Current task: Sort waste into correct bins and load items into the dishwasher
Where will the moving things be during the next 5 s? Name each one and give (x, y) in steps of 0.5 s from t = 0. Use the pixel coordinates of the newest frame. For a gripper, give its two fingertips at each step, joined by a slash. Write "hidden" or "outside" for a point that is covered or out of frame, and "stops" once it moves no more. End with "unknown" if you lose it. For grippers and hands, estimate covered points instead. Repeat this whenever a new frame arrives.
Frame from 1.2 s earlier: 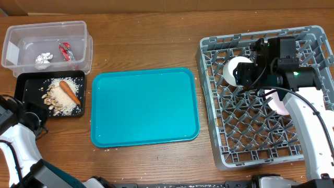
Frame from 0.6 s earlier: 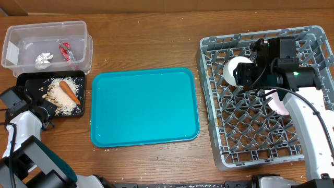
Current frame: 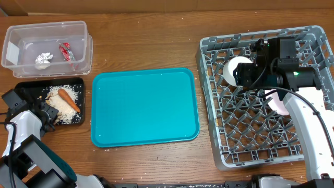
robot's left gripper: (48, 123)/(51, 117) (35, 96)/(48, 84) (86, 111)/(113, 103) (86, 125)/(114, 117) (79, 120)/(109, 113) (79, 126)/(109, 119) stops
robot's right gripper: (234, 75)/(250, 75) (229, 72)/(254, 72) (229, 72)/(254, 72) (229, 95)/(255, 97) (244, 111)/(274, 110) (246, 114)/(276, 113) (252, 119)/(284, 118) (254, 132)/(287, 128) (242, 104)/(271, 100) (239, 107)/(266, 104) (239, 107)/(267, 104)

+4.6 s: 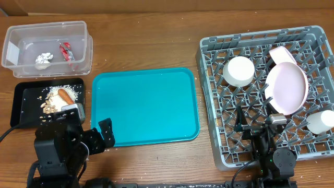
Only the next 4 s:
robot's left gripper: (80, 128)/(110, 120) (80, 128)/(110, 120) (77, 128)/(107, 121) (84, 119)/(112, 116) (87, 111)/(114, 109) stops

